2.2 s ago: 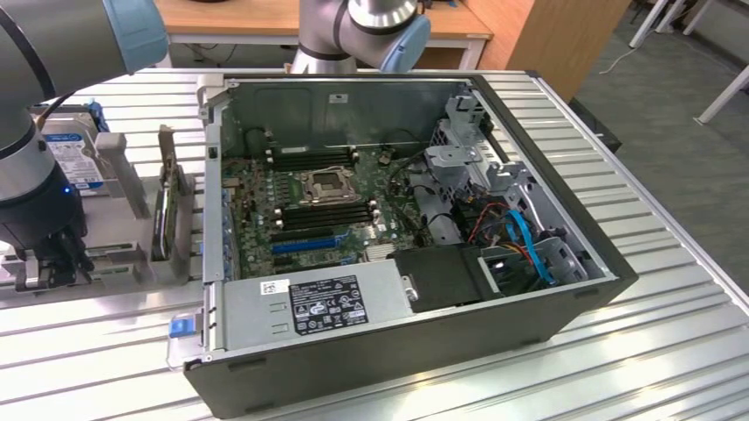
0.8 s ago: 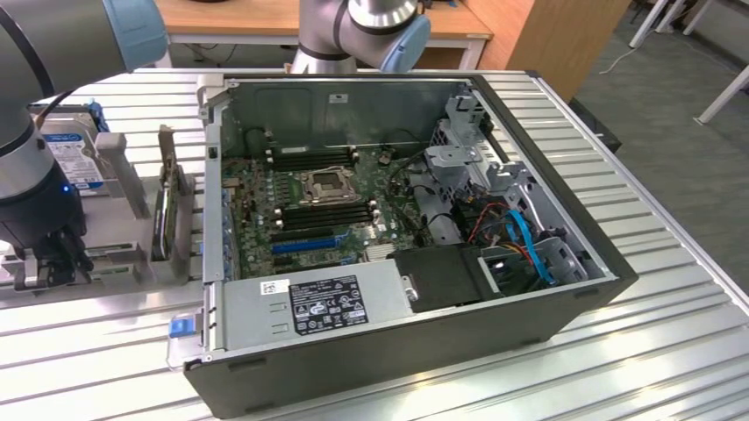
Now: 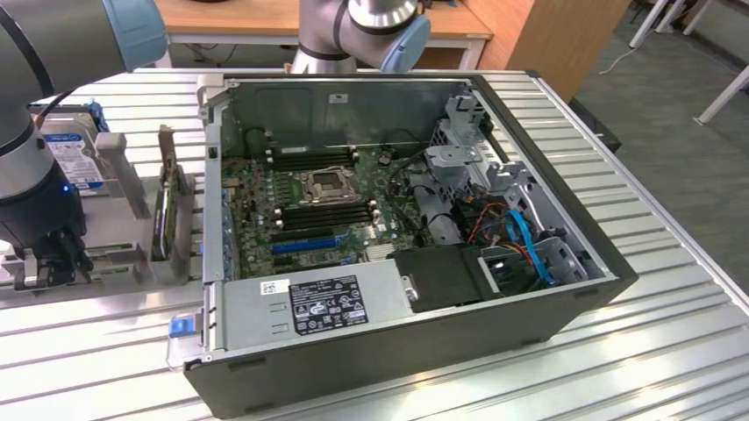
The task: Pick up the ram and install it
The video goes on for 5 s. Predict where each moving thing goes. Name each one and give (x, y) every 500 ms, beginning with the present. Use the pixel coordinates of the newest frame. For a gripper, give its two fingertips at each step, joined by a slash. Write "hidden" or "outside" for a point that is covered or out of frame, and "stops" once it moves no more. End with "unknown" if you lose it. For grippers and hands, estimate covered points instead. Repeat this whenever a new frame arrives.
green RAM stick: (68, 280) (68, 280) (68, 280) (68, 280) (67, 279) (66, 278) (65, 277) (63, 274) (60, 271) (57, 267) (53, 263)
black robot gripper: (68, 281)/(71, 272) (68, 280)/(71, 273) (68, 278)/(70, 274) (68, 278)/(70, 274) (67, 278)/(69, 273) (66, 277)/(68, 272) (64, 275)/(66, 271) (62, 273)/(64, 269) (59, 269)/(61, 265) (56, 265)/(58, 261) (53, 261)/(55, 257)

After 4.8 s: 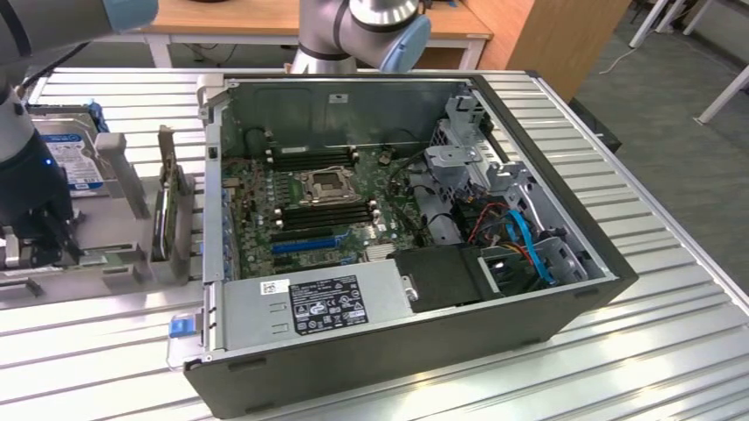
green RAM stick: (55, 264) (51, 260) (46, 256) (42, 251) (38, 246) (34, 241) (30, 234) (25, 227) (20, 221) (16, 214) (11, 206)
black robot gripper: (54, 263)/(56, 258) (52, 258)/(54, 254) (50, 254)/(52, 249) (47, 248)/(49, 244) (43, 243)/(46, 238) (40, 237)/(42, 233) (36, 231)/(38, 226) (31, 224)/(33, 219) (26, 217)/(28, 213) (21, 211)/(23, 206) (15, 203)/(18, 198)

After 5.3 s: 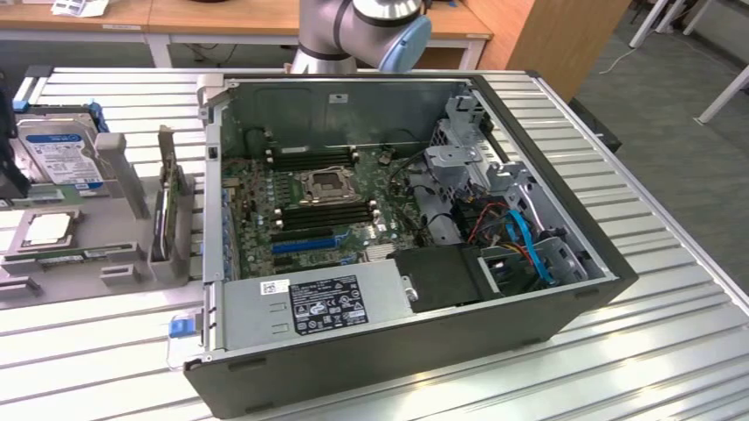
green RAM stick: (8, 201) (6, 194) (4, 186) (2, 179) (2, 171) (2, 164) (1, 157) (1, 149) (1, 143) (1, 138) (1, 133)
black robot gripper: (12, 198)/(14, 193) (7, 190)/(9, 185) (3, 183)/(5, 178) (0, 175)/(2, 171) outside outside outside outside outside outside outside

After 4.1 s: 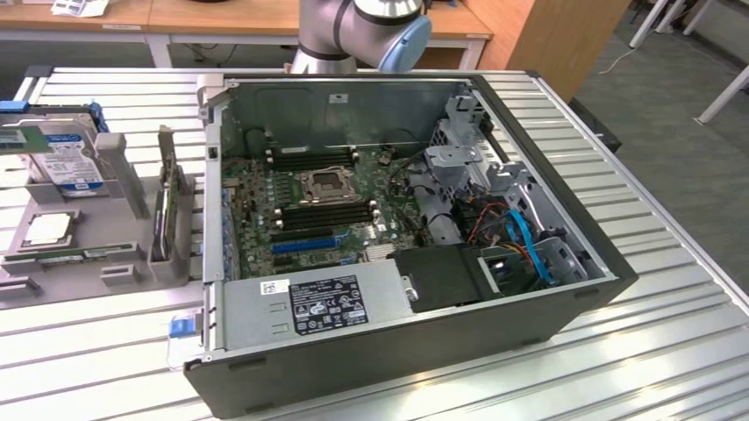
green RAM stick: (1, 141) (1, 137) (1, 132) (1, 127) stops
black robot gripper: outside outside outside outside outside outside outside outside (5, 116)/(9, 111) (12, 116)/(16, 111) (23, 116)/(28, 111)

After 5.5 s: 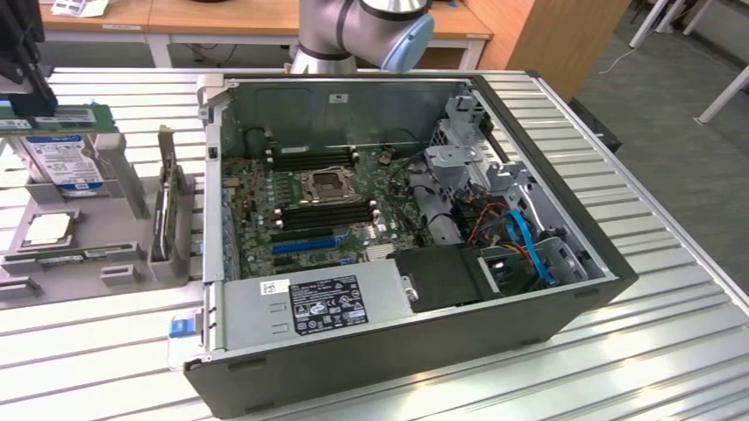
green RAM stick: (8, 120) (19, 120) (37, 120) (58, 119) (75, 119) (92, 118) (109, 118) (125, 117) (144, 117) (163, 116) (182, 116)
black robot gripper: (34, 116)/(39, 111) (46, 115)/(50, 110) (64, 115)/(67, 110) (87, 115)/(90, 110) (104, 114)/(107, 109) (121, 113)/(123, 109) (137, 113)/(140, 108) (154, 112)/(157, 108) (172, 112)/(174, 107) (189, 112)/(191, 107) (206, 111)/(207, 107)

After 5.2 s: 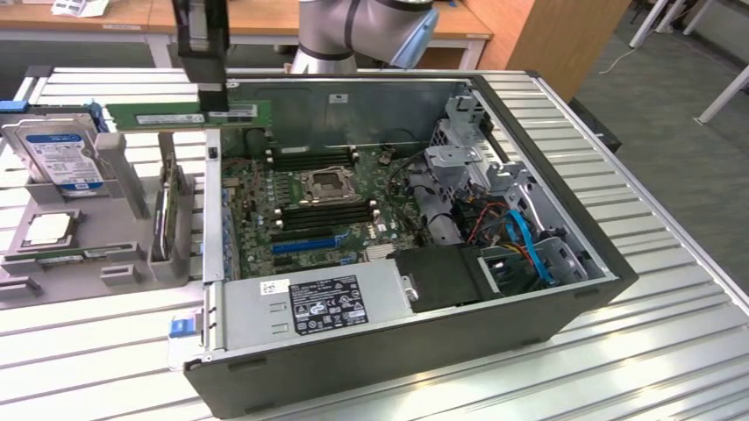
green RAM stick: (190, 116) (207, 115) (225, 114) (242, 113) (256, 113) (271, 113) (285, 112) (300, 112) (312, 112) (324, 112) (336, 111)
black robot gripper: (213, 111)/(214, 106) (231, 111)/(231, 106) (248, 110)/(248, 106) (265, 110)/(265, 105) (280, 109)/(280, 104) (297, 109)/(296, 104) (312, 109)/(311, 104) (326, 108)/(324, 103) (338, 107)/(337, 103) (350, 107)/(349, 102) (362, 107)/(360, 102)

